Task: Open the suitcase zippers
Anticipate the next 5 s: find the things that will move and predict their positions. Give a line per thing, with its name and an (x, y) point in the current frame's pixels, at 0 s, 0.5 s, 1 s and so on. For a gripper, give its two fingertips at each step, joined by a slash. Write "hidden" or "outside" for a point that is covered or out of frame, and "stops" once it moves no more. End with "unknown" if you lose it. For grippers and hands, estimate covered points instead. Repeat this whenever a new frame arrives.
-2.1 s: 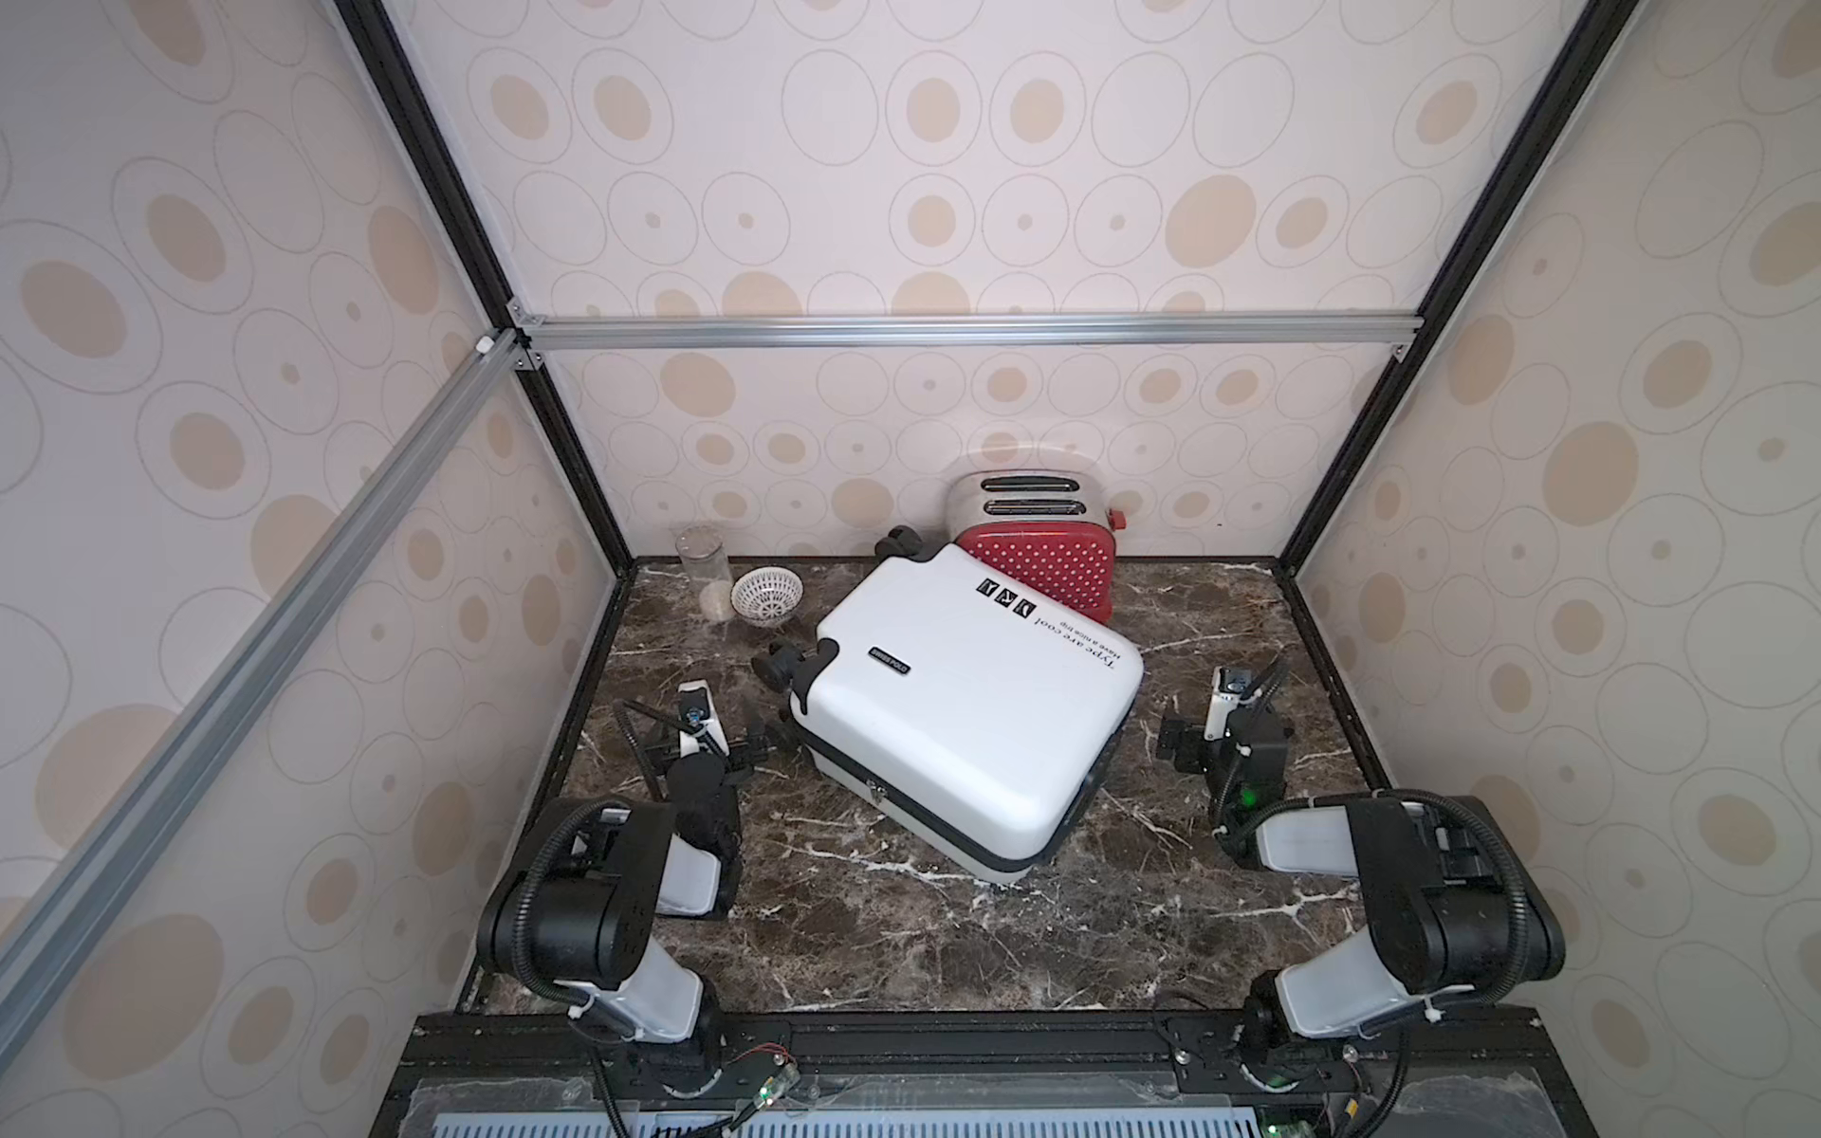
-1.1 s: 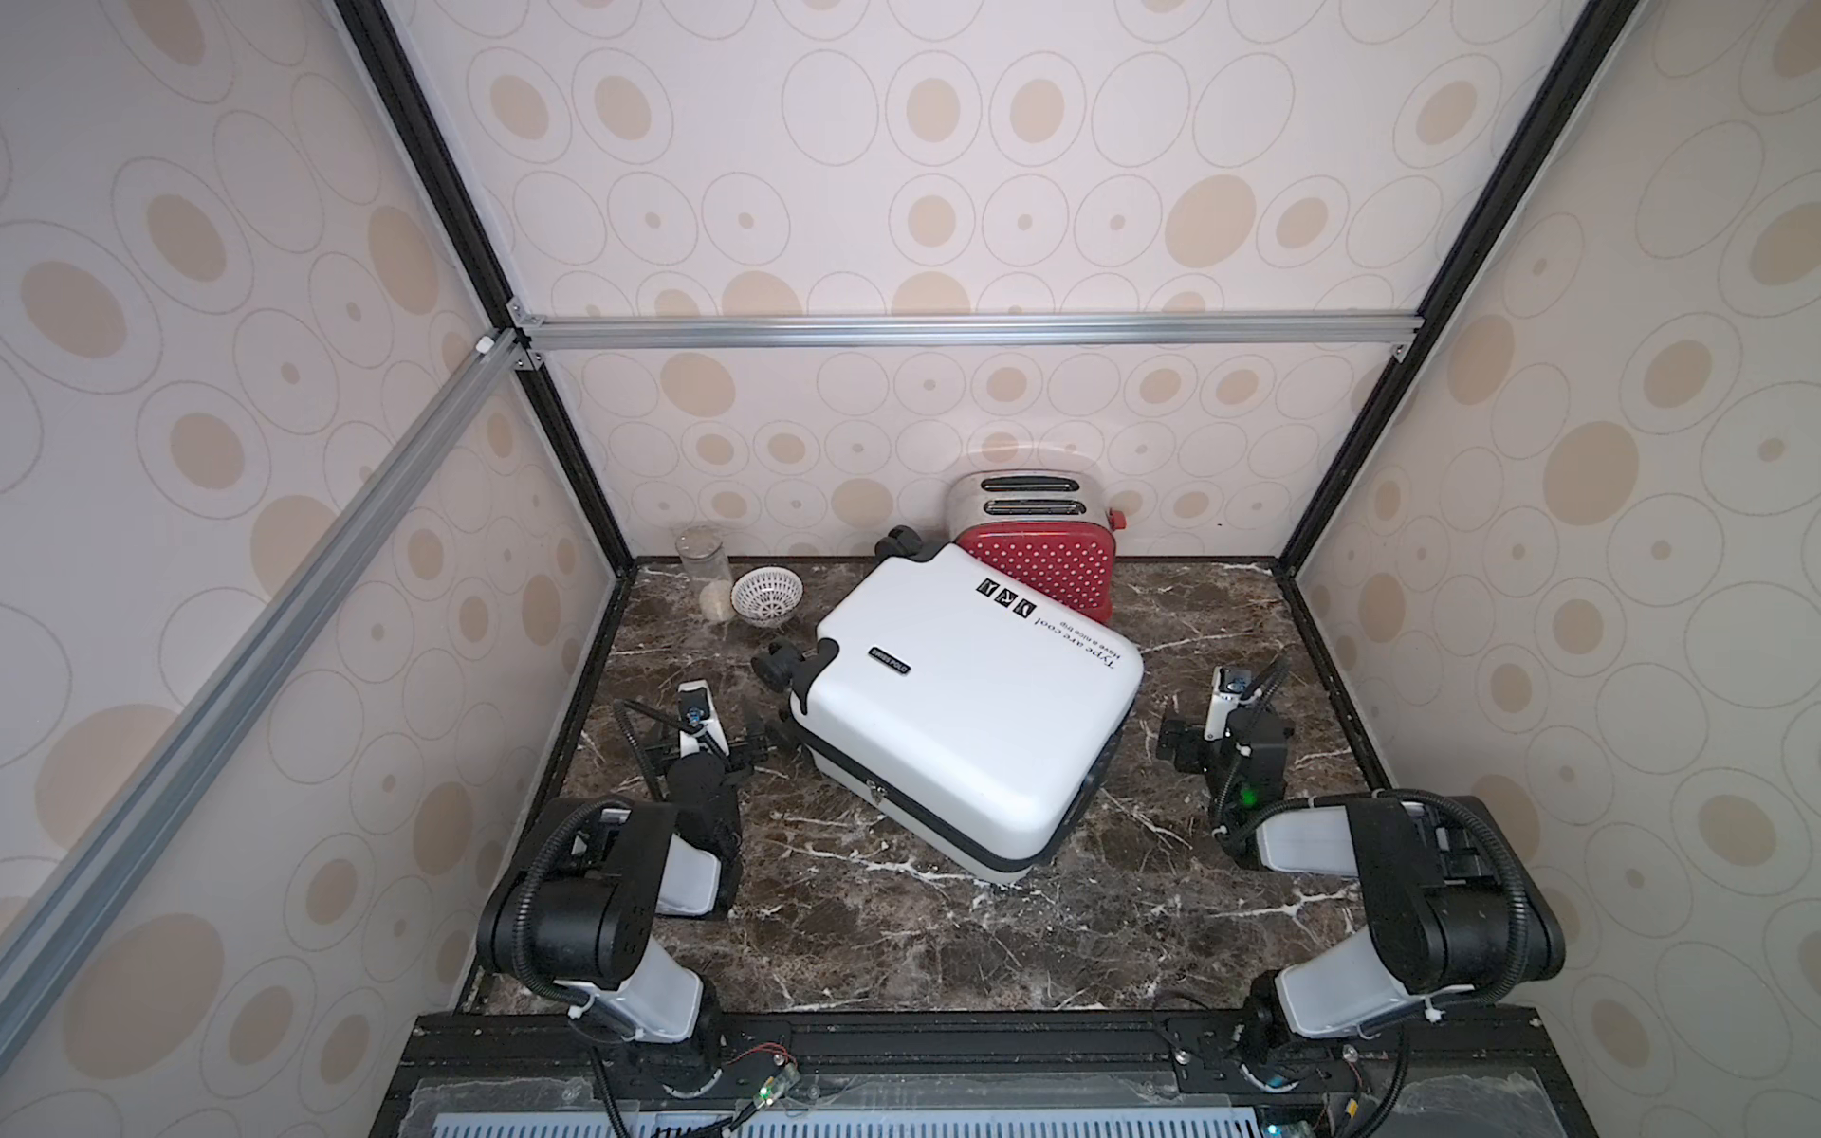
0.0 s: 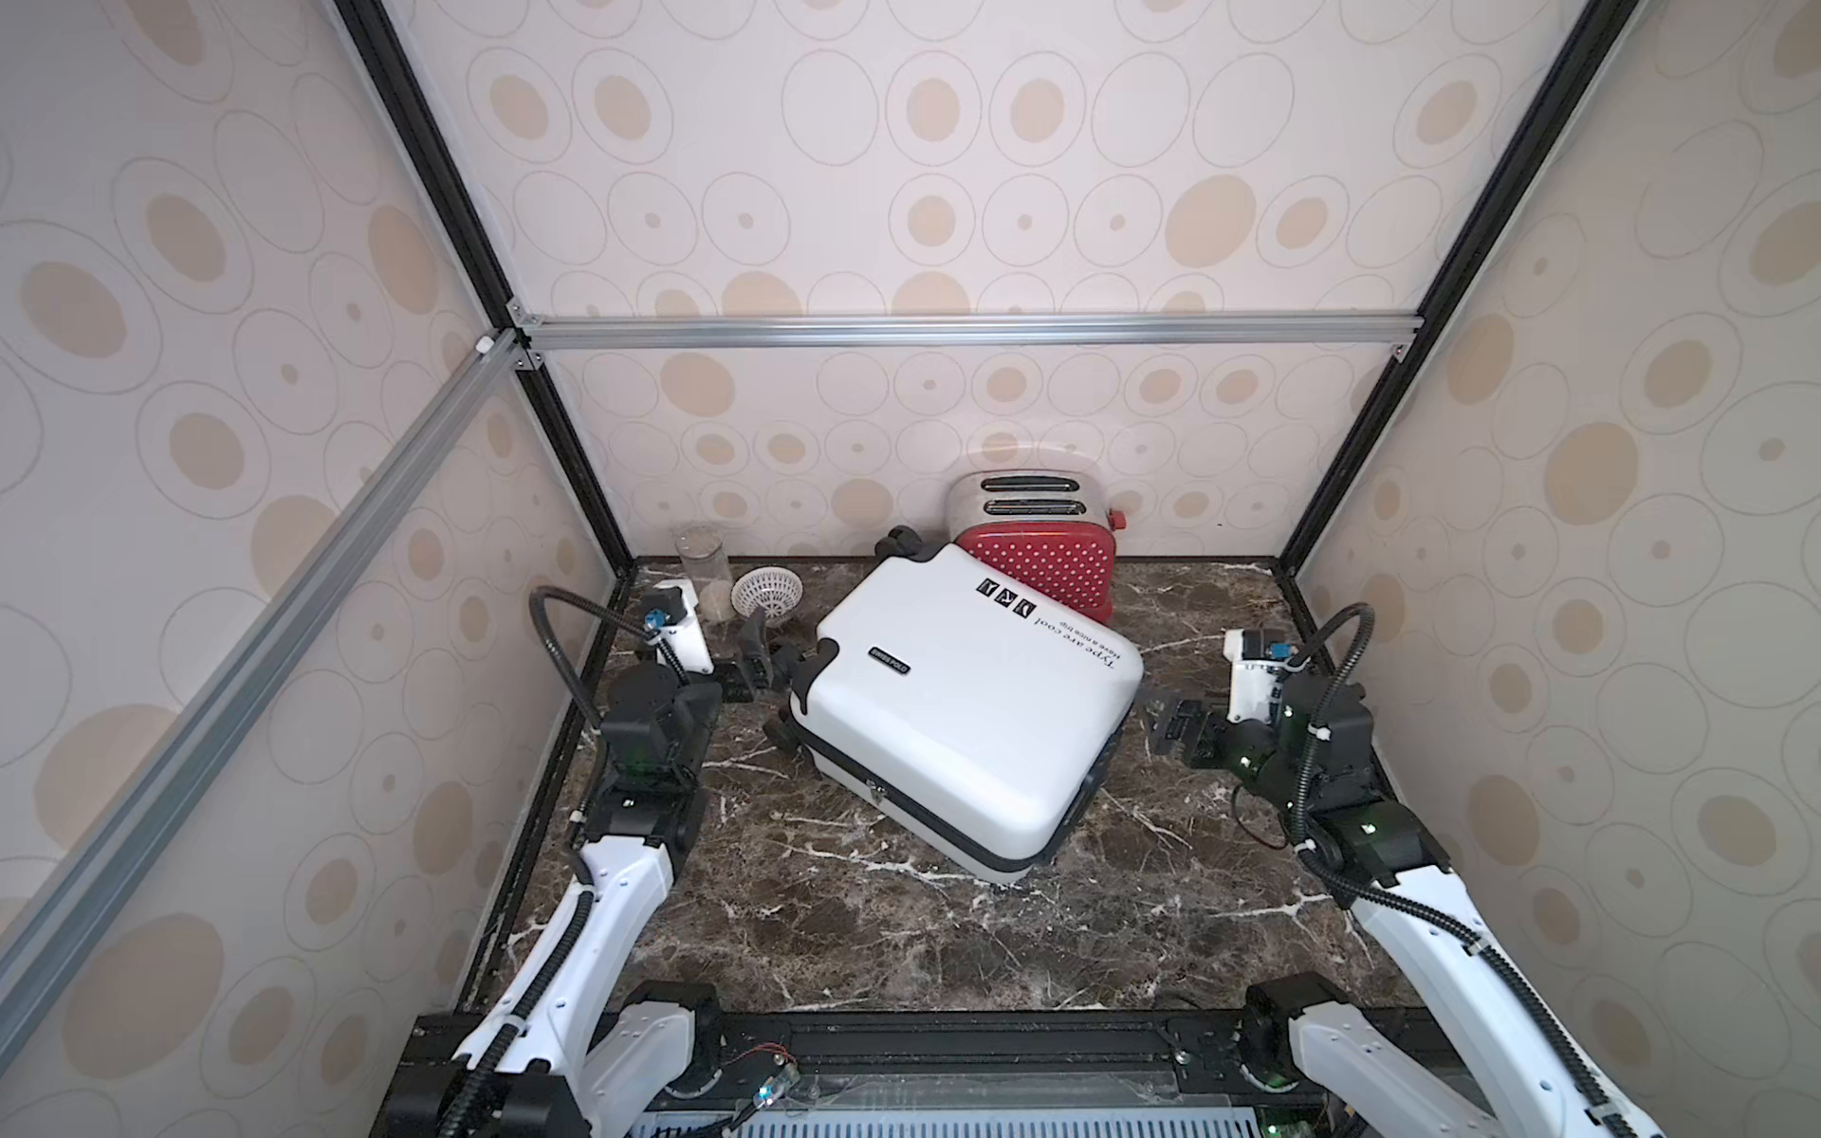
white hard-shell suitcase: (962, 708) (962, 708) (960, 695) (972, 687) (989, 691) (991, 690) (997, 678) (1000, 661) stops
left gripper: (797, 652)/(797, 674) (834, 634)/(828, 671) (851, 646)/(838, 681) (870, 657)/(852, 691) (889, 662)/(869, 697) (895, 664)/(875, 698) (905, 672)/(885, 704) (912, 678)/(891, 713) (912, 669)/(895, 707) (940, 660)/(914, 700) (938, 662)/(915, 702)
right gripper: (1152, 714)/(1149, 743) (1064, 762)/(1081, 791) (1053, 716)/(1075, 748) (1066, 721)/(1087, 754) (1107, 803)/(1116, 834) (1060, 824)/(1086, 855) (1064, 788)/(1087, 821) (1090, 745)/(1105, 781) (1108, 745)/(1120, 789) (1073, 814)/(1100, 845) (1015, 816)/(1037, 842)

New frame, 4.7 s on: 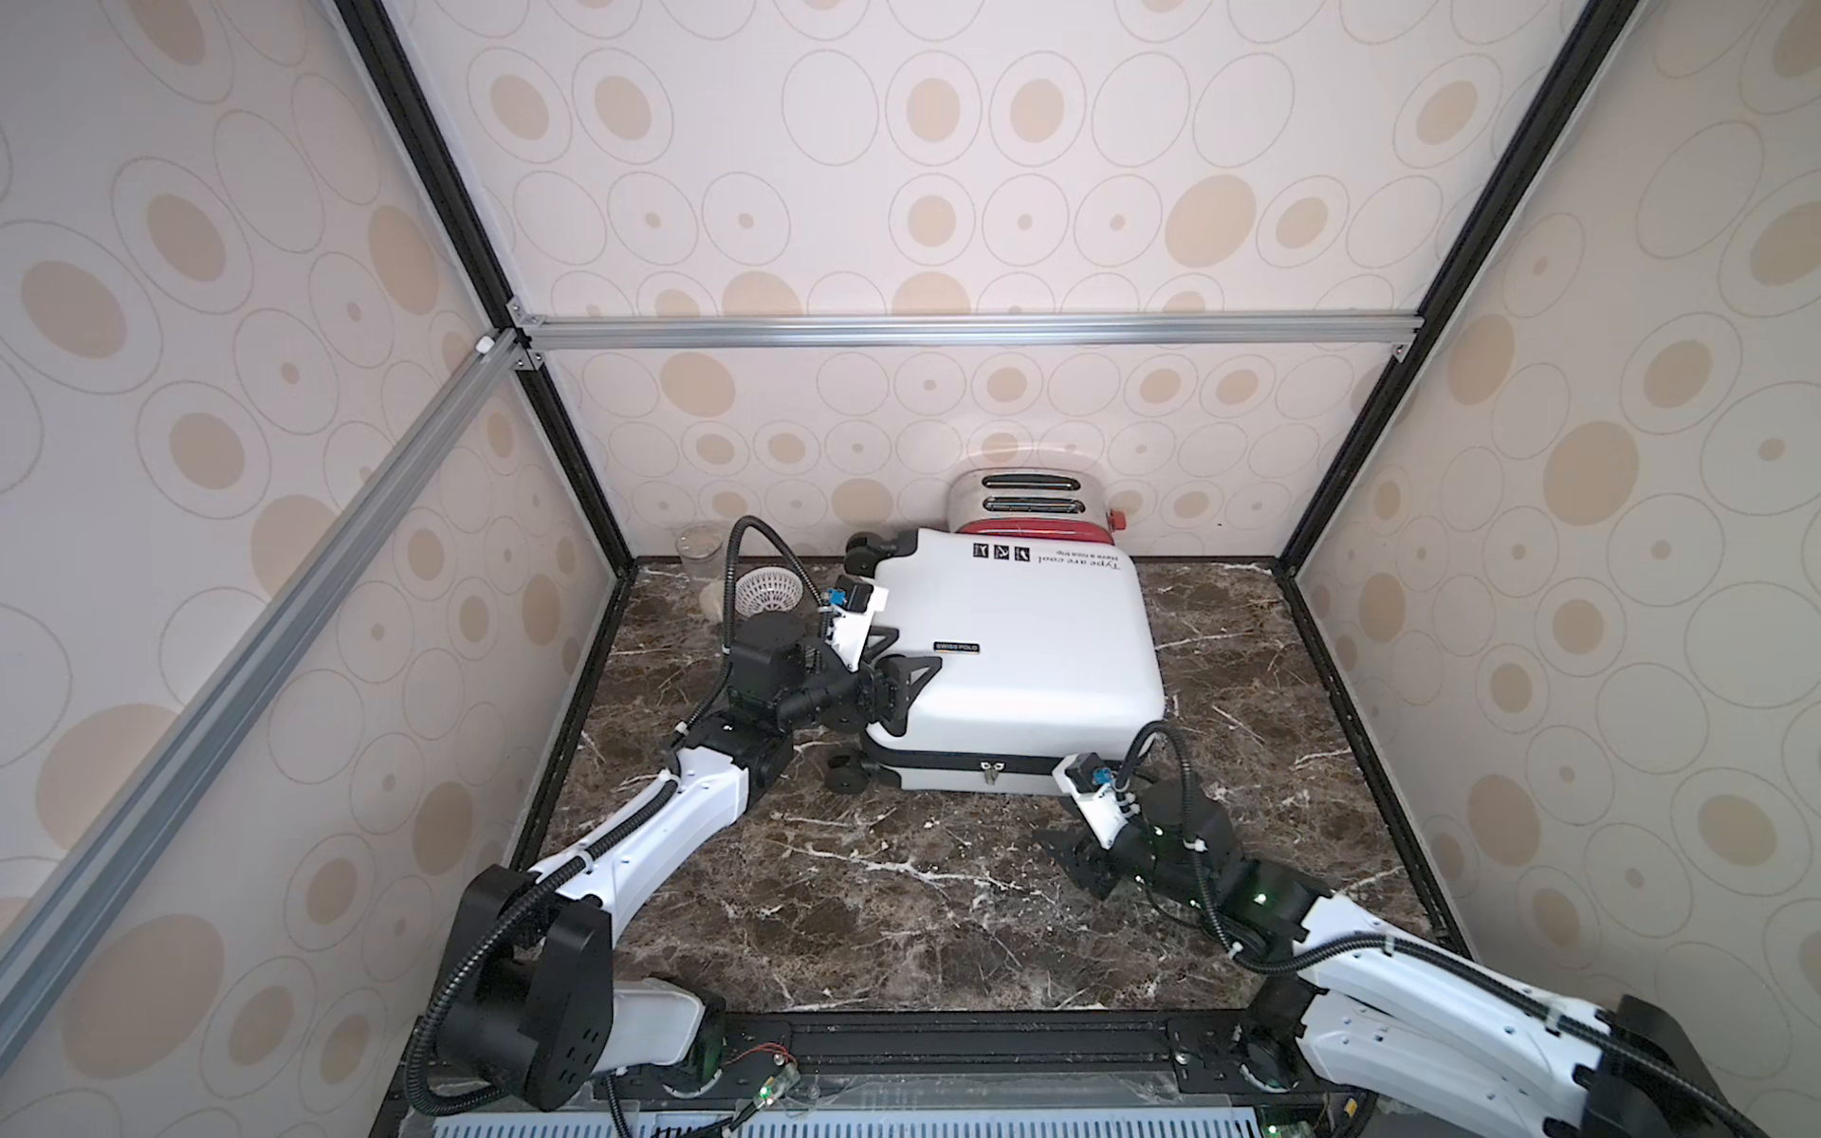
white hard-shell suitcase: (1007, 663) (1007, 663) (1007, 663) (1007, 663) (1007, 663) (1007, 663) (1009, 663) (1024, 666) (1042, 670) stops
left gripper: (942, 660)/(916, 700) (936, 663)/(913, 703) (928, 723)/(899, 765) (930, 710)/(903, 753) (930, 703)/(905, 748) (930, 703)/(905, 748) (905, 704)/(890, 745) (903, 707)/(893, 743) (930, 711)/(914, 745) (939, 714)/(922, 748) (917, 752)/(908, 782)
right gripper: (1039, 836)/(1064, 862) (999, 802)/(1019, 828) (999, 799)/(1019, 825) (993, 791)/(1006, 809) (986, 782)/(997, 796) (984, 774)/(994, 787) (991, 773)/(999, 784) (1005, 775)/(1014, 787) (991, 778)/(1000, 789) (948, 776)/(957, 787) (939, 774)/(947, 785)

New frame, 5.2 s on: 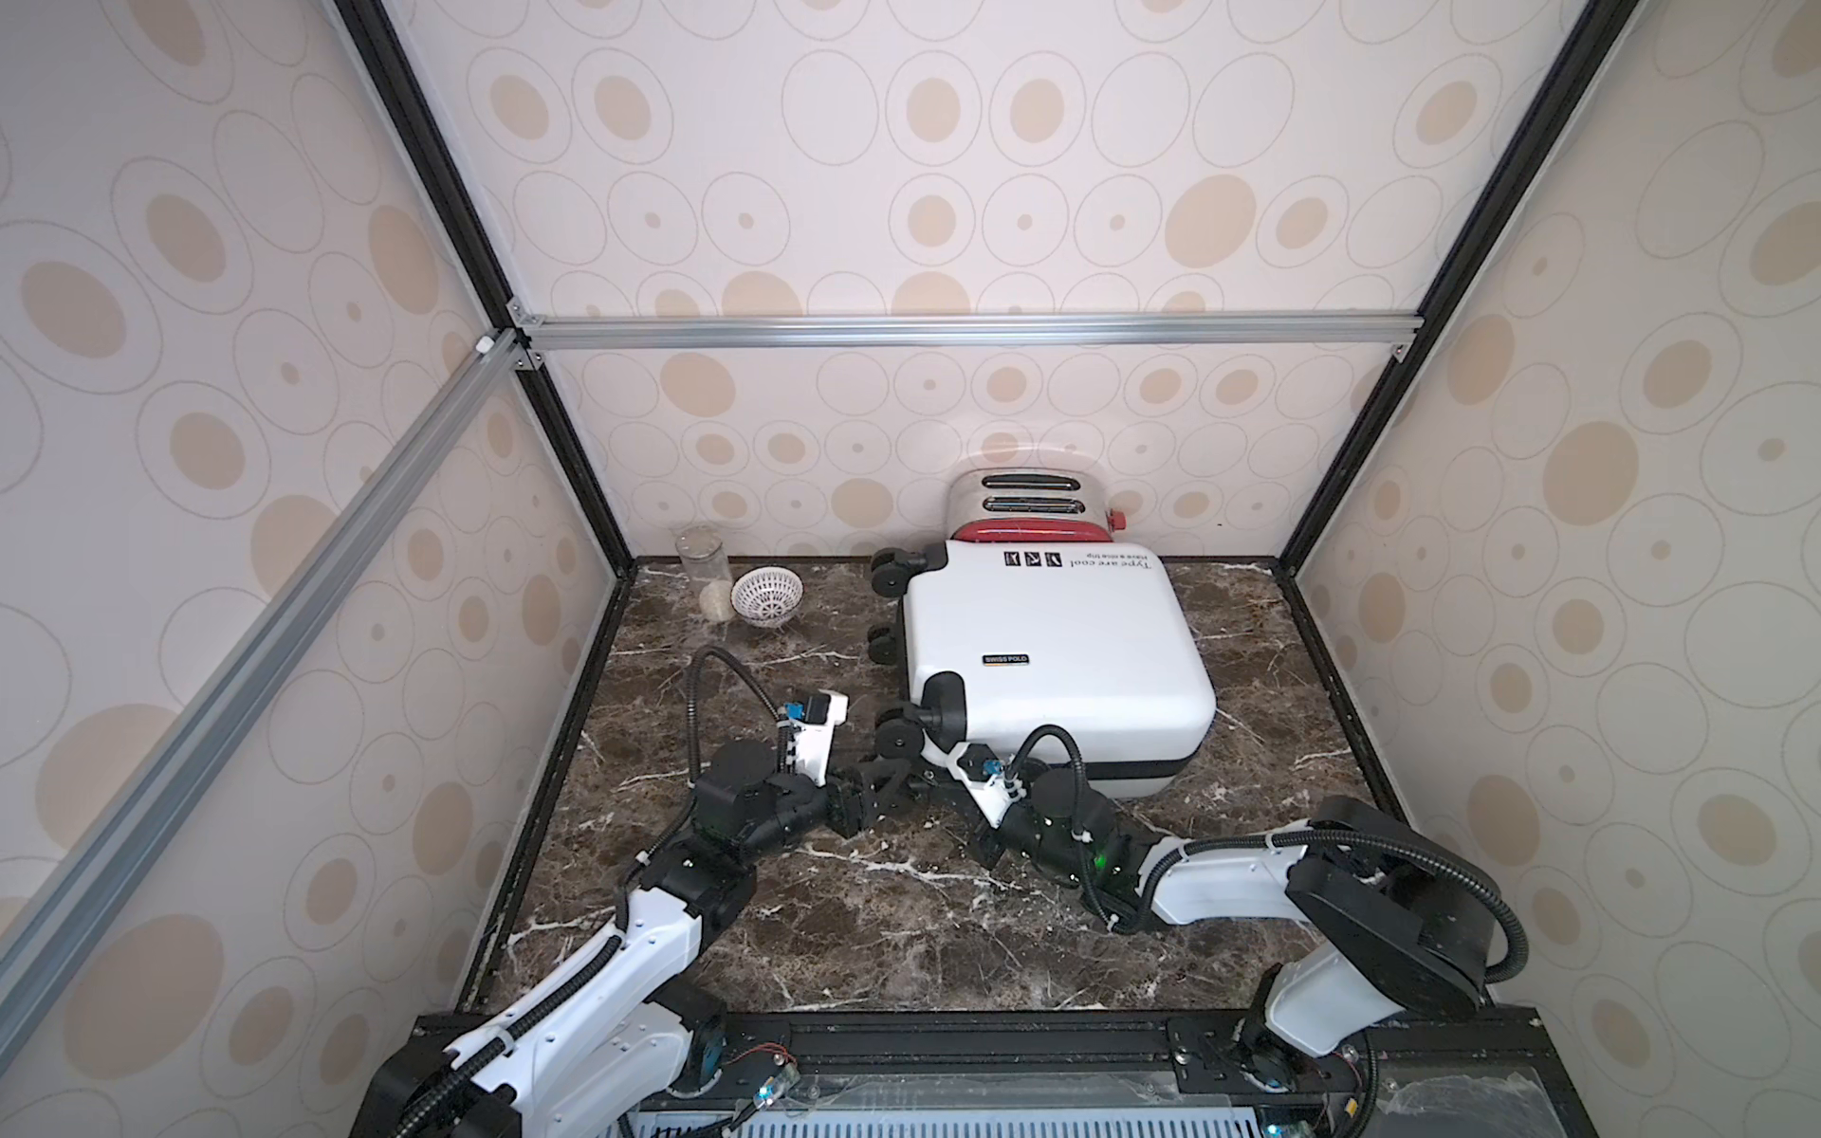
left gripper: (908, 768)/(902, 797) (928, 788)/(925, 811) (939, 791)/(936, 811) (934, 788)/(933, 805) (933, 785)/(936, 799) (934, 783)/(940, 796) (939, 784)/(947, 795) stops
right gripper: (939, 774)/(947, 785) (939, 774)/(947, 785) (939, 774)/(947, 785) (939, 774)/(947, 785) (939, 774)/(948, 785) (945, 778)/(954, 789) (970, 791)/(983, 800) (991, 795)/(1003, 805) stops

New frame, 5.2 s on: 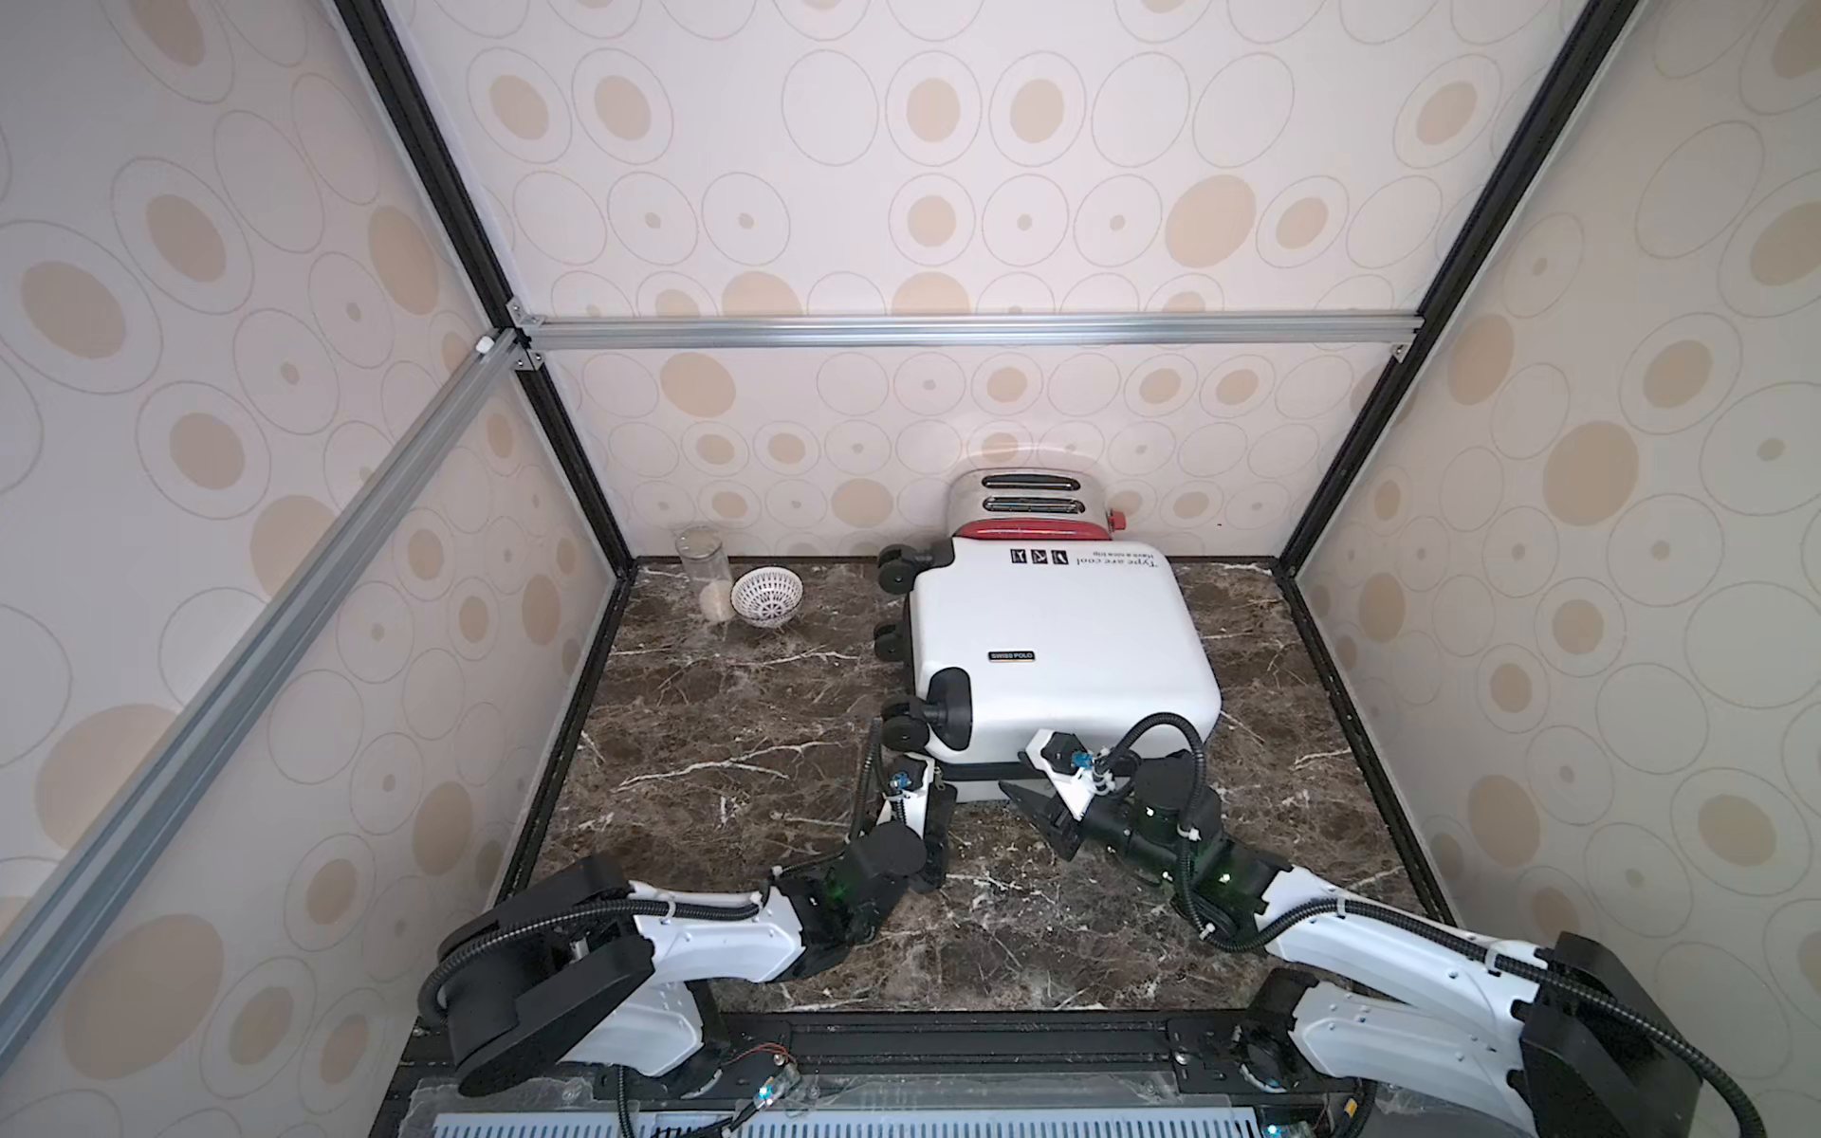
left gripper: (942, 774)/(953, 780) (939, 772)/(951, 777) (939, 771)/(950, 777) (939, 769)/(950, 774) (919, 763)/(935, 775) (893, 757)/(916, 777) (858, 750)/(878, 760) (846, 751)/(866, 759) (850, 749)/(869, 757) (896, 739)/(907, 759) (942, 734)/(947, 758)
right gripper: (999, 782)/(1010, 794) (1003, 782)/(1015, 794) (1009, 785)/(1020, 796) (1010, 785)/(1021, 797) (1008, 802)/(1019, 814) (1004, 822)/(1016, 836) (945, 796)/(954, 808) (926, 773)/(935, 784) (927, 764)/(936, 775) (957, 774)/(968, 785) (978, 777)/(989, 790)

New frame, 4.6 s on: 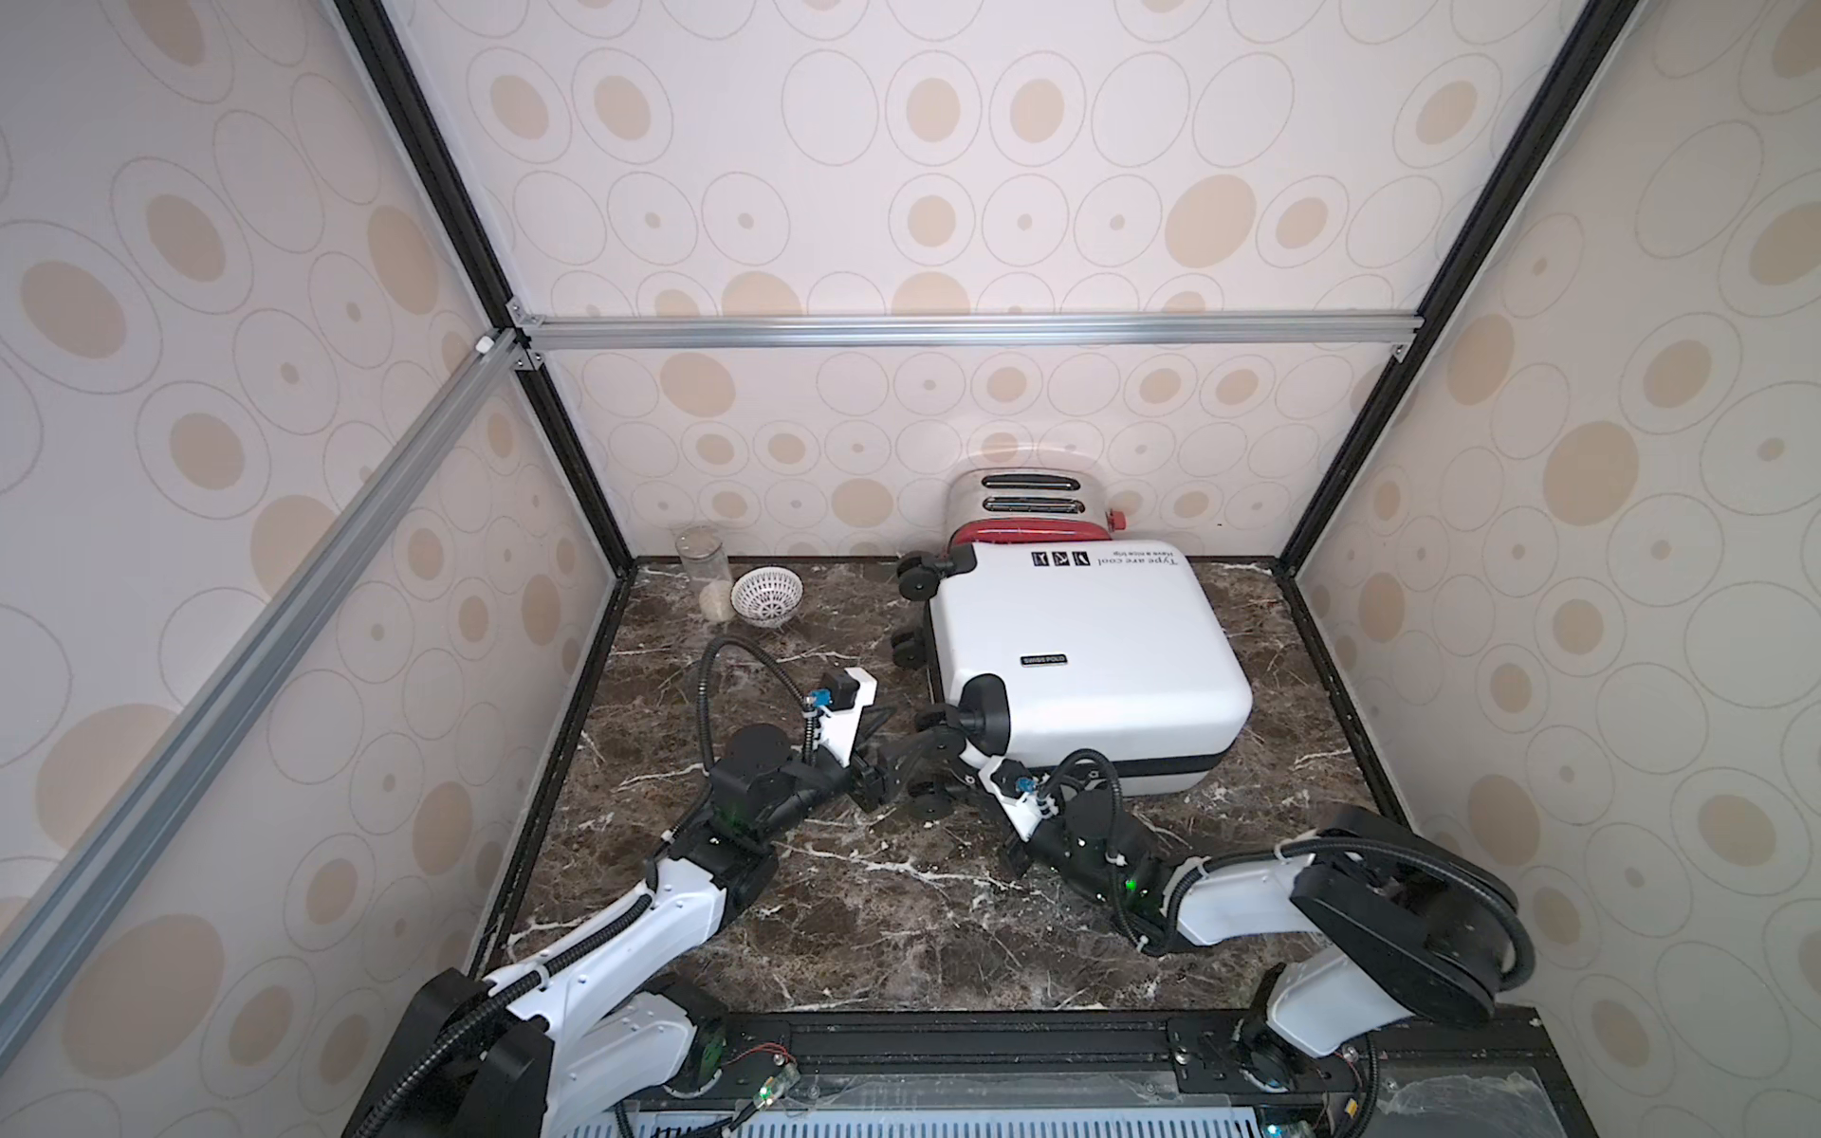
left gripper: (908, 737)/(916, 760) (950, 733)/(955, 758) (993, 729)/(993, 756) (1019, 734)/(1018, 761) (978, 779)/(985, 799) (974, 799)/(985, 813) (995, 798)/(1006, 809) (1002, 802)/(1014, 813) (1004, 803)/(1018, 814) (1009, 793)/(1023, 802) (1004, 789)/(1018, 798)
right gripper: (965, 777)/(976, 788) (982, 778)/(992, 790) (999, 779)/(1008, 792) (1010, 782)/(1018, 796) (992, 796)/(1001, 808) (992, 802)/(1002, 815) (1008, 796)/(1019, 813) (1041, 786)/(1042, 808) (1082, 768)/(1068, 795) (1106, 753)/(1085, 781) (1110, 754)/(1087, 782)

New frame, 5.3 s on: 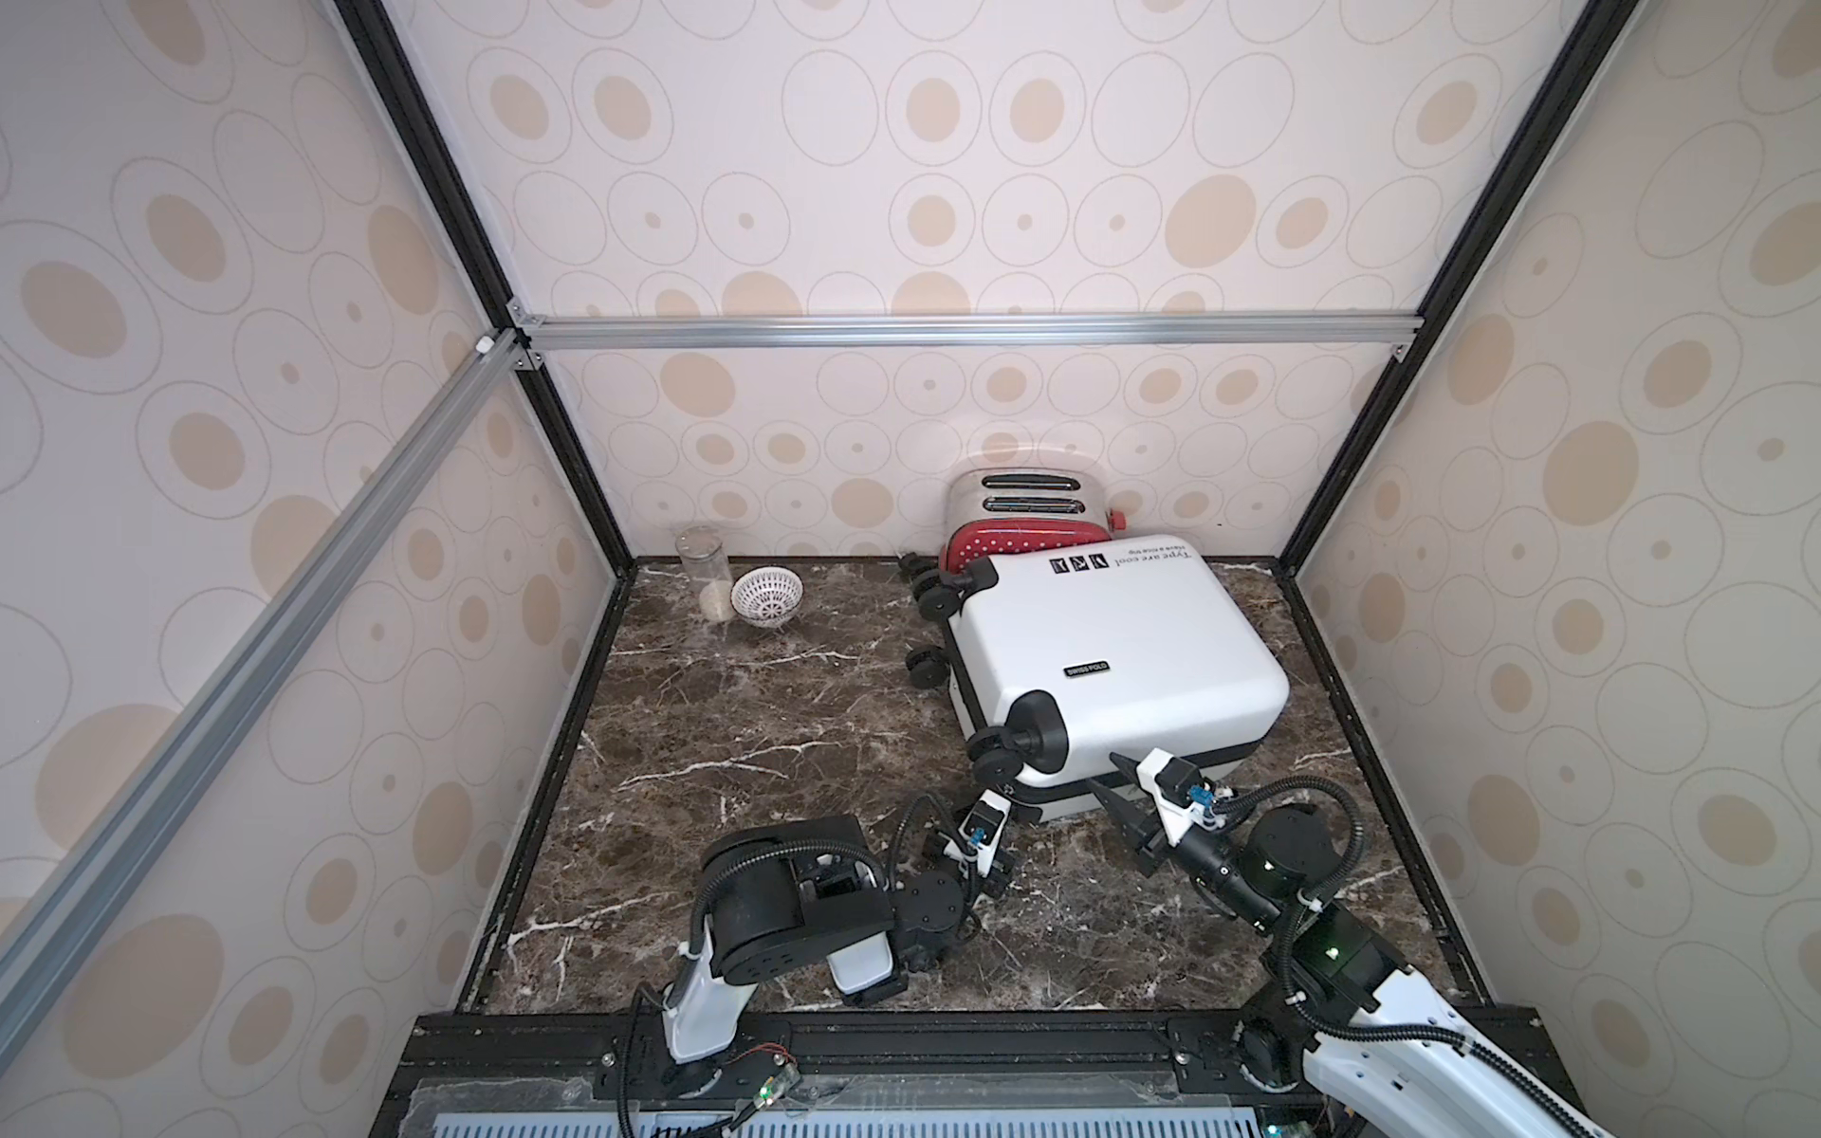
white hard-shell suitcase: (1107, 674) (1096, 674) (1093, 674) (1093, 674) (1093, 674) (1093, 677) (1096, 690) (1109, 714) (1132, 736) (1157, 753) (1161, 757)
left gripper: (999, 788)/(1013, 797) (979, 788)/(990, 797) (967, 785)/(979, 794) (967, 785)/(979, 794) (967, 785)/(979, 794) (964, 783)/(976, 791) (950, 768)/(961, 776) (932, 734)/(944, 744) (936, 704)/(947, 716) (959, 677)/(966, 692) (970, 666)/(976, 683)
right gripper: (1110, 754)/(1087, 782) (1104, 743)/(1081, 771) (1043, 688)/(1029, 738) (994, 709)/(994, 751) (969, 722)/(974, 759) (965, 732)/(975, 769) (986, 765)/(999, 800) (1027, 817)/(1044, 849) (1066, 841)/(1083, 875) (1089, 862)/(1106, 893) (1093, 862)/(1110, 893)

